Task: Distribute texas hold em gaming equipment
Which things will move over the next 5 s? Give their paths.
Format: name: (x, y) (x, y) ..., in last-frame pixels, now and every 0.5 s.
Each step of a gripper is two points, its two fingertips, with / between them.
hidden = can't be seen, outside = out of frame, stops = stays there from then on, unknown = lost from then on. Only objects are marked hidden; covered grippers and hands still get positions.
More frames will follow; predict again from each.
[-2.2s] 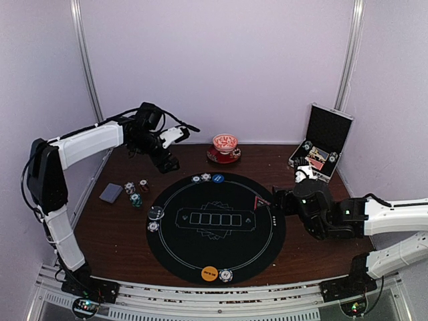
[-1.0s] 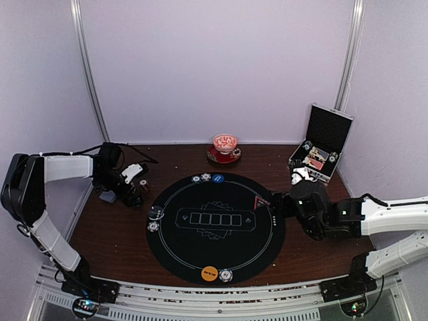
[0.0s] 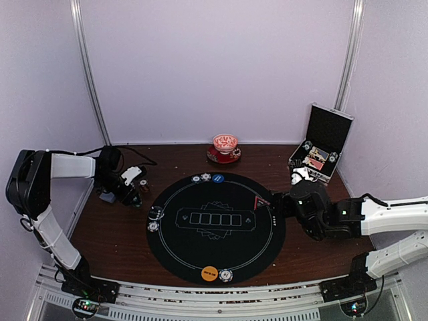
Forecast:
green poker chips: (135, 198) (135, 198) (135, 198) (134, 192) (148, 193) (189, 218) (225, 249) (240, 266) (241, 271) stops
robot's left gripper: (132, 194)/(139, 202) (133, 195)/(138, 201) (133, 195)/(138, 200) (132, 190)/(137, 195) (143, 189)/(147, 196) (186, 209)/(187, 219) (232, 245)/(230, 256) (242, 263)/(239, 275) (243, 266)/(240, 277) stops
robot's right gripper: (270, 192)/(299, 188) (270, 192)/(298, 188) (270, 192)/(298, 188) (270, 192)/(298, 188) (270, 193)/(298, 189) (279, 187)/(308, 185) (295, 179)/(324, 183) stops

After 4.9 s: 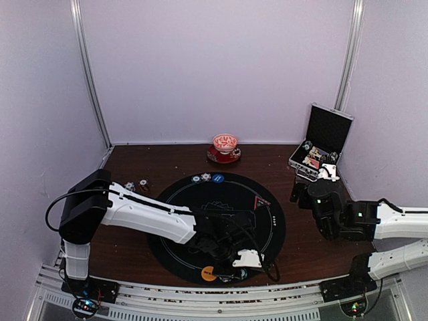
robot's left gripper: (242, 269)/(240, 280) (244, 264)/(238, 286) (247, 228)/(242, 261) (185, 173)/(194, 199) (130, 174)/(145, 191) (126, 185)/(141, 197) (129, 190)/(141, 201) (131, 194)/(141, 202) (132, 194)/(140, 201) stops
robot's right gripper: (296, 179)/(325, 182) (296, 179)/(324, 183) (295, 179)/(324, 183) (293, 180)/(322, 183) (291, 182)/(319, 184) stops

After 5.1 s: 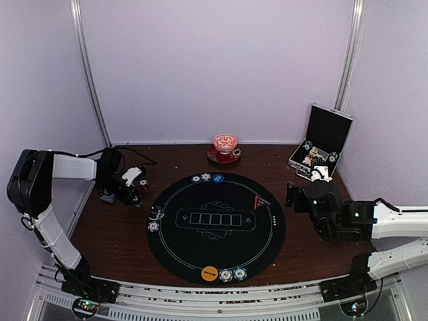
green poker chips: (136, 200) (139, 202) (143, 215) (149, 233) (152, 234) stops
robot's left gripper: (134, 196)/(139, 201) (134, 192)/(139, 198) (146, 213)/(148, 223) (151, 230)/(151, 240) (154, 230)/(154, 240) (154, 229)/(155, 239) (154, 230)/(155, 241) (153, 224)/(155, 237) (144, 199)/(150, 220) (135, 174)/(147, 190) (137, 172)/(149, 183)

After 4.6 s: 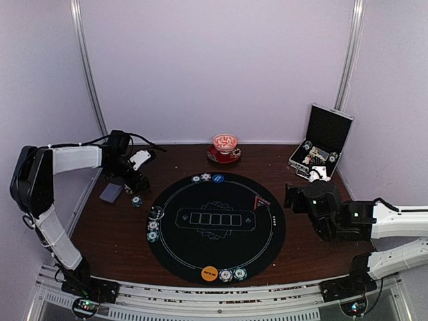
robot's left gripper: (136, 172)/(148, 187) (138, 173)/(149, 183) (139, 176)/(149, 185) (140, 179)/(149, 187) (141, 181)/(147, 187) (140, 182)/(147, 188) (140, 180)/(147, 185) stops

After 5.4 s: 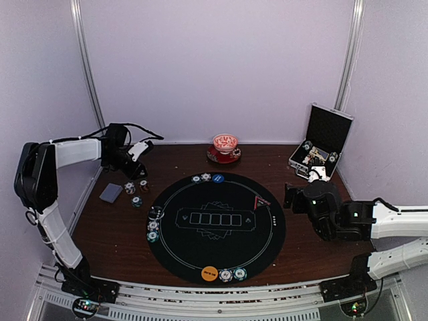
black and red poker chips: (142, 173) (170, 170) (184, 180) stops
robot's left gripper: (142, 170)/(147, 175) (171, 166)/(175, 172) (183, 178)/(187, 184) (183, 180)/(187, 186) (184, 179)/(188, 185) (185, 178)/(189, 184) (184, 174)/(191, 186) (170, 166)/(181, 184) (137, 165)/(150, 177) (140, 174)/(152, 183) (140, 178)/(150, 187)

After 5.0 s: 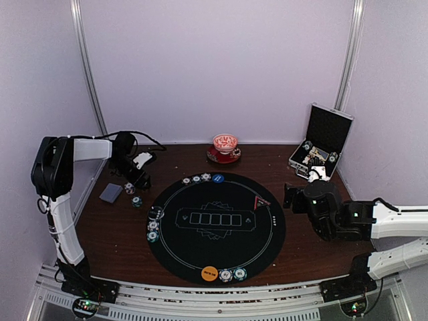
black and red poker chips: (144, 185) (144, 185) (144, 185) (143, 183) (157, 184) (201, 213) (237, 252) (253, 260) (254, 265) (255, 267) (255, 269)
robot's left gripper: (140, 179)/(150, 187) (141, 180)/(149, 187) (142, 182)/(147, 186) (140, 180)/(146, 184) (158, 182)/(163, 188) (203, 210)/(204, 220) (240, 249)/(239, 260) (252, 256)/(251, 267) (253, 261)/(252, 271) (255, 262)/(254, 272) (255, 265)/(254, 276)
robot's right gripper: (286, 185)/(315, 185) (286, 185)/(314, 185) (286, 185)/(314, 185) (286, 185)/(314, 185) (285, 186)/(314, 186) (289, 183)/(318, 184) (296, 179)/(324, 182) (305, 176)/(332, 182) stops

